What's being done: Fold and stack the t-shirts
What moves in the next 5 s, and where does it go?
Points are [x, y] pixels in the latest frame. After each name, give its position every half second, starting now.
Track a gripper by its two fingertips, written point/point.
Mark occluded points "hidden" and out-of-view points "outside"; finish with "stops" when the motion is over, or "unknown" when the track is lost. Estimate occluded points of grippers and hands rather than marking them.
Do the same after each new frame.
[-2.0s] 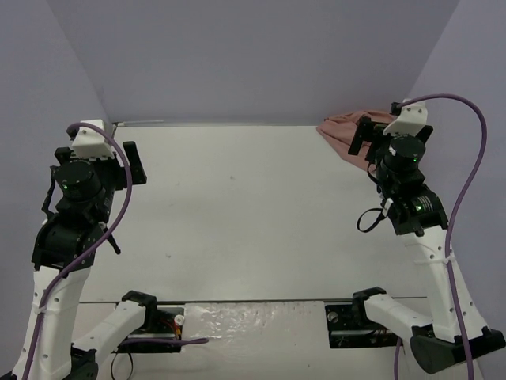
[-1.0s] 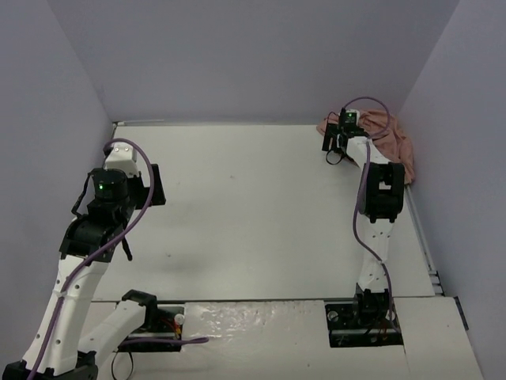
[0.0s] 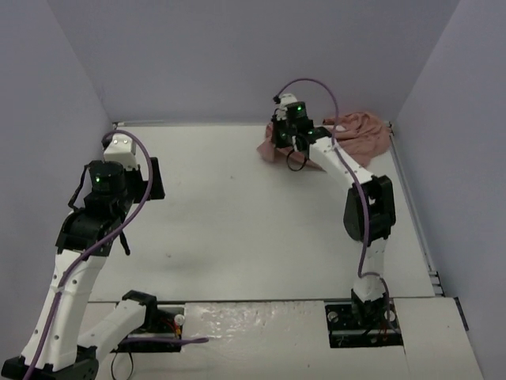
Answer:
pink printed t-shirt: [332, 141] [258, 160] [233, 169] stops
robot's left gripper: [126, 179]/[160, 178] [134, 188]/[166, 184] [144, 201]/[173, 196] [143, 202]/[172, 196] [143, 207]/[171, 201] [132, 215]/[152, 204] [122, 217]/[134, 203] [128, 209]/[135, 199] [130, 211]/[132, 207] [128, 212]/[134, 201] [132, 204]/[132, 204]
robot's right gripper: [271, 140]/[271, 140] [246, 181]/[265, 176] [264, 197]/[281, 196] [250, 218]/[268, 214] [285, 199]/[302, 198] [282, 193]/[299, 192] [272, 207]/[290, 204] [272, 210]/[290, 206] [272, 211]/[289, 207] [271, 212]/[288, 209] [265, 217]/[282, 213]

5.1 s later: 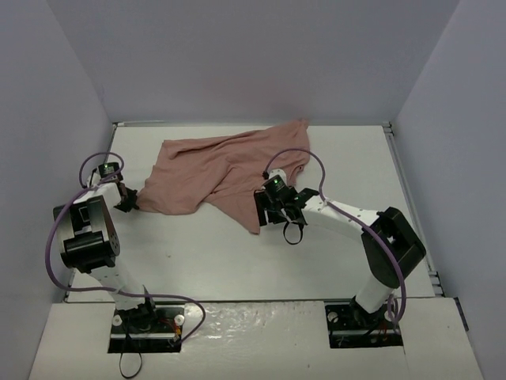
pink printed t-shirt: [231, 169] [229, 163] [227, 150] [225, 138] [205, 113] [203, 129] [217, 124] [228, 167] [237, 210] [237, 205] [237, 201]
robot's left gripper: [132, 204]/[132, 204] [134, 205]/[134, 205] [134, 202]/[134, 202] [91, 107]/[91, 107] [39, 39]/[39, 39] [24, 13]/[24, 13] [50, 21]/[50, 21] [51, 75]/[51, 75] [91, 90]/[91, 90] [148, 150]/[148, 150] [156, 140]/[165, 135]
robot's right gripper: [262, 221]/[279, 217] [251, 228]/[267, 224] [259, 220]/[259, 220] [334, 94]/[334, 94] [382, 57]/[382, 57] [410, 39]/[410, 39] [403, 46]/[403, 46] [482, 86]/[482, 86] [432, 84]/[432, 84] [324, 128]/[324, 128] [291, 132]/[303, 127]

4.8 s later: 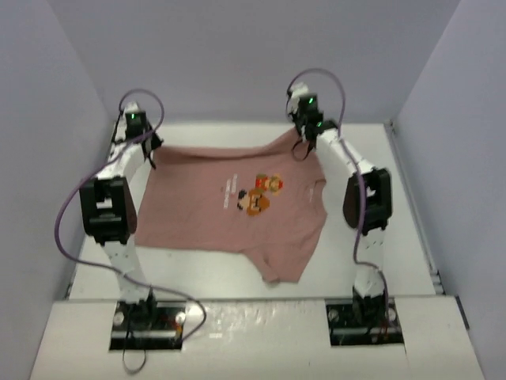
pink printed t-shirt: [237, 202] [236, 201] [236, 201] [237, 196] [239, 188] [240, 180] [241, 177] stops
robot's left gripper: [156, 143]/[156, 143] [143, 120]/[163, 112] [171, 187]/[192, 183] [173, 198]/[192, 195] [182, 174]/[201, 170] [229, 177]/[250, 175] [265, 219]/[284, 218] [271, 234]/[281, 233] [274, 228]/[274, 228] [264, 203]/[264, 203] [256, 196]/[256, 196]
robot's right gripper: [304, 126]/[304, 126] [291, 128]/[311, 122] [298, 188]/[319, 188] [298, 198]/[317, 200] [311, 166]/[330, 169] [318, 181]/[337, 187] [320, 203]/[339, 211] [320, 210]/[338, 217] [314, 222]/[324, 225] [297, 224]/[307, 226] [281, 211]/[290, 212]

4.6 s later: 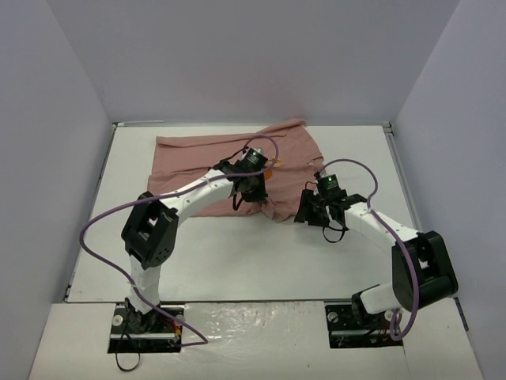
pink printed t-shirt: [240, 173] [240, 173] [240, 173] [240, 173] [241, 176] [241, 180] [241, 183] [241, 183] [241, 183] [239, 189] [237, 184]
robot's left gripper: [264, 200]/[264, 200] [256, 196]/[256, 196] [257, 196]/[257, 196] [255, 198]/[255, 198] [251, 206]/[251, 206] [240, 237]/[256, 236] [163, 217]/[179, 206] [147, 232]/[158, 219] [153, 223]/[155, 220] [146, 229]/[146, 229] [142, 231]/[142, 231]
robot's right gripper: [296, 221]/[305, 223] [279, 212]/[288, 212] [275, 212]/[284, 213] [274, 214]/[276, 214] [288, 212]/[288, 212] [306, 242]/[306, 242] [314, 244]/[314, 244] [314, 238]/[314, 238] [315, 238]/[315, 238] [319, 237]/[319, 237] [321, 210]/[321, 210]

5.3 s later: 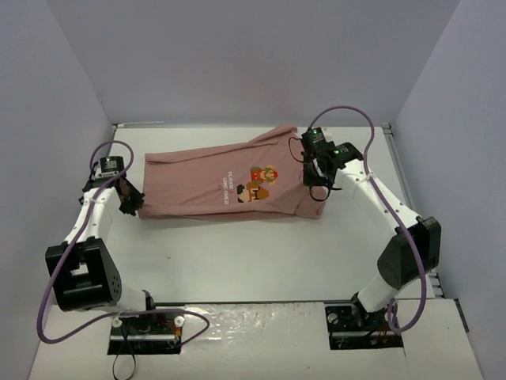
robot's left gripper: [140, 205]/[140, 205] [143, 208]/[143, 208] [141, 214]/[141, 214] [140, 218]/[140, 218] [137, 216]/[137, 216] [140, 213]/[140, 213] [141, 203]/[142, 202] [131, 193]/[144, 182] [138, 222]/[152, 212] [143, 224]/[153, 217] [147, 220]/[151, 217]
robot's right gripper: [310, 182]/[310, 182] [302, 172]/[302, 172] [320, 175]/[320, 175] [321, 173]/[321, 173] [313, 168]/[313, 168] [308, 160]/[308, 160] [298, 159]/[298, 159] [300, 154]/[310, 152] [306, 188]/[316, 186] [303, 191]/[312, 189] [300, 199]/[309, 197]

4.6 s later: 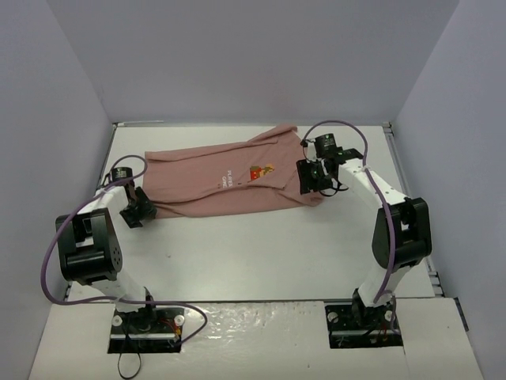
pink printed t-shirt: [236, 176] [236, 176] [236, 176] [237, 177] [238, 179] [238, 180] [237, 182] [237, 183] [234, 186] stops
robot's left gripper: [144, 223]/[153, 217] [148, 220]/[151, 217] [150, 219]/[151, 219] [149, 220]/[149, 220] [149, 226]/[149, 226] [136, 221]/[148, 213] [139, 221]/[149, 215] [144, 223]/[144, 223] [140, 224]/[140, 224] [141, 239]/[141, 239] [137, 229]/[150, 220]
robot's right gripper: [301, 192]/[311, 190] [300, 199]/[309, 198] [304, 201]/[306, 200] [319, 199]/[319, 199] [327, 197]/[327, 197] [322, 192]/[330, 193] [321, 198]/[329, 200] stops

